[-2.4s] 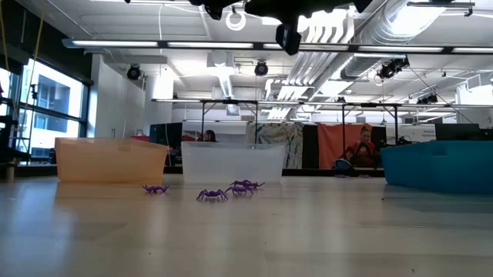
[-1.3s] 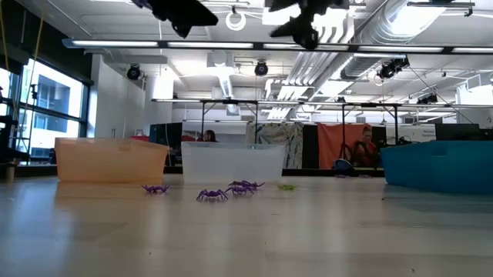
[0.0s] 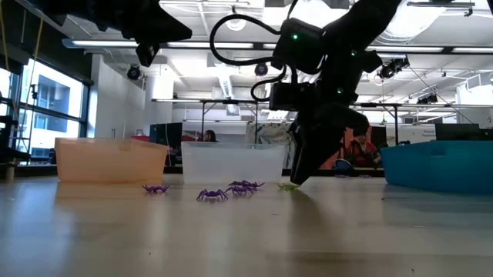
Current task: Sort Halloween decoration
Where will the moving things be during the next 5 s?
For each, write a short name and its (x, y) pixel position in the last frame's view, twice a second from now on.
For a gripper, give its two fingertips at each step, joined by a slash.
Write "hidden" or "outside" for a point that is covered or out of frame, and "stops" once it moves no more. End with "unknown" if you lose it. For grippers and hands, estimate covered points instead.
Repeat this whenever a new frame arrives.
green toy spider: (289, 187) (290, 182) (297, 104) (264, 25) (247, 17) (240, 12) (241, 9) (203, 30) (151, 83) hidden hidden
robot's left gripper: (192, 35)/(192, 35) (192, 35)/(192, 35) (194, 28)/(194, 28) (209, 16)/(207, 6) (239, 21)/(236, 6) (245, 11)/outside (245, 9)/(243, 2) (217, 29)/(217, 28) (145, 70)/(145, 70) (122, 138)/(122, 138) (114, 168)/(114, 168)
robot's right gripper: (296, 183)/(293, 182) (296, 191)/(295, 191) (302, 113)/(302, 113) (269, 33)/(269, 33) (245, 22)/(245, 22) (245, 21)/(245, 21) (244, 17)/(244, 17) (256, 36)/(257, 41) (286, 70)/(294, 78) (282, 67)/(291, 76) (281, 66)/(292, 77)

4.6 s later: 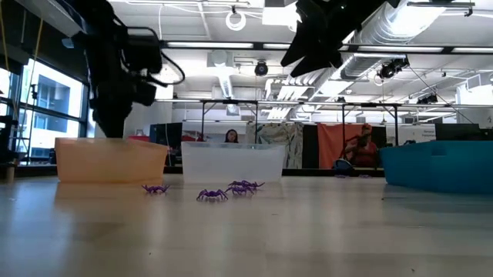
purple toy spider: (244, 185) (244, 185) (244, 185) (244, 185) (244, 185) (244, 185) (244, 185) (244, 185) (244, 185) (249, 169) (261, 131)
robot's left gripper: (118, 148)/(118, 148) (113, 170)/(113, 170) (119, 157)/(120, 156) (158, 81)/(164, 71) (169, 2)/outside (168, 2)/outside (168, 3)/outside (168, 4)/outside (167, 7)/outside stops
robot's right gripper: (282, 66)/(291, 76) (281, 66)/(292, 77) (281, 66)/(292, 77) (280, 64)/(290, 75) (269, 43)/(277, 61) (269, 37)/(276, 57) (266, 69)/(267, 93) (255, 166)/(254, 164) (260, 186)/(259, 183) (262, 190)/(261, 187) (260, 188)/(259, 187)

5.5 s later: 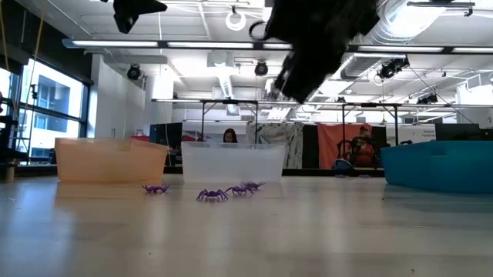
robot's left gripper: (166, 8)/outside (167, 10)/outside (167, 10)/outside (167, 10)/outside (167, 10)/outside (167, 10)/outside (166, 12)/outside (167, 14)/outside (28, 46)/(10, 12) outside outside
robot's right gripper: (282, 101)/(282, 101) (247, 47)/(247, 47) (222, 104)/(222, 104) (224, 172)/(224, 172) (218, 170)/(221, 170) (222, 121)/(232, 126) (263, 62)/(271, 76) (252, 13)/(256, 34) (252, 16)/(256, 36) (254, 29)/(260, 46) (255, 29)/(260, 47)

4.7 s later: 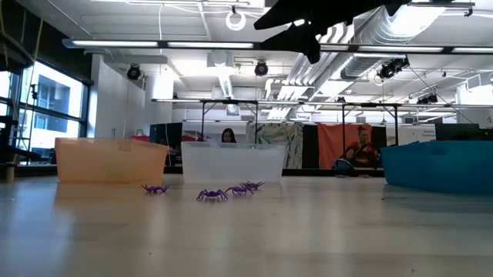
green toy spider: hidden hidden hidden hidden hidden (180, 7) (175, 23) (141, 99) hidden hidden hidden
robot's left gripper: outside outside outside outside outside outside (176, 8)/(176, 8) (137, 98)/(137, 98) (128, 144)/(128, 144) (125, 162)/(125, 162) (129, 141)/(131, 139)
robot's right gripper: (255, 29)/(260, 47) (255, 30)/(260, 47) (256, 33)/(261, 50) (257, 36)/(263, 53) (257, 36)/(263, 53) (257, 36)/(263, 53) (257, 36)/(263, 53) (257, 40)/(264, 55) stops

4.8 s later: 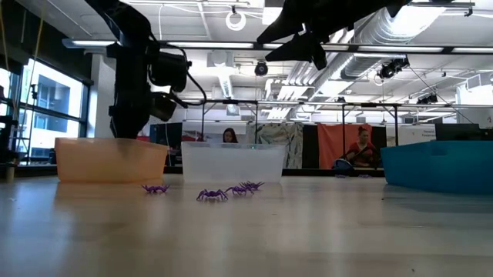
robot's left gripper: (125, 159)/(126, 158) (178, 63)/(180, 54) outside outside outside outside outside outside outside outside outside
robot's right gripper: (258, 43)/(265, 59) outside/(260, 8) outside outside/(268, 1) outside outside outside outside outside outside outside

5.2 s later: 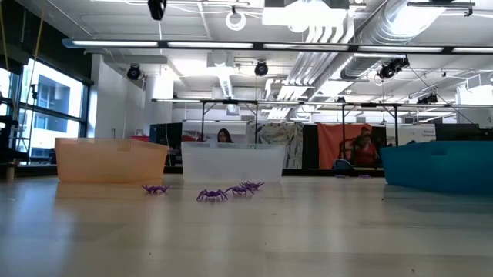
dark toy spider: hidden hidden (290, 11) (231, 3) (230, 62) hidden hidden hidden hidden hidden hidden
robot's left gripper: outside outside outside outside outside outside outside outside outside outside (165, 65)/(157, 53)
robot's right gripper: outside outside (284, 17)/(284, 17) (228, 5)/(228, 5) (227, 53)/(227, 53) (237, 164)/(237, 164) (228, 167)/(230, 167) (223, 118)/(230, 123) (255, 6)/(257, 24) outside outside

